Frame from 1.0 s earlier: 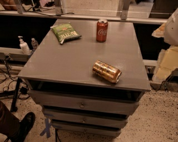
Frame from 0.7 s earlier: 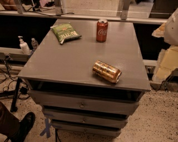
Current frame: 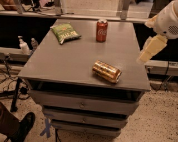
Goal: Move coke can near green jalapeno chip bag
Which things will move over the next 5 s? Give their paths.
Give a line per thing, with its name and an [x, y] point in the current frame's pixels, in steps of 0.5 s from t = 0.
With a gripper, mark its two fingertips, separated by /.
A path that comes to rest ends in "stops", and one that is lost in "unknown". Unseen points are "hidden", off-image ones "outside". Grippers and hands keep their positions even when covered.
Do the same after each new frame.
red coke can: [102, 31] [102, 31] [102, 31] [102, 31] [102, 31] [102, 31] [102, 31] [101, 30] [99, 30] [98, 27] [95, 21]
robot gripper: [139, 62]/[145, 24] [122, 49]/[134, 17] [113, 45]/[127, 17] [108, 43]/[122, 18] [105, 42]/[120, 21] [101, 36]/[115, 21] [93, 34]/[106, 21] [89, 32]/[99, 22] [92, 31]/[97, 25] [92, 27]/[97, 23] [89, 20]/[93, 16]

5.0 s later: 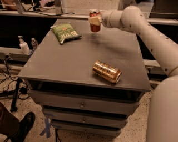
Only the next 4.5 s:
red coke can: [95, 21] [88, 19] [82, 20] [79, 24] [80, 26] [81, 27] [82, 27] [83, 27] stops
robot gripper: [89, 20]/[93, 16] [82, 18]/[87, 14] [76, 19]/[81, 16] [73, 22]/[78, 19] [74, 25]/[78, 21] [75, 25]/[79, 21] [76, 25]/[80, 21] [75, 26]/[82, 21] [72, 29]/[85, 19] [86, 28]/[98, 18]

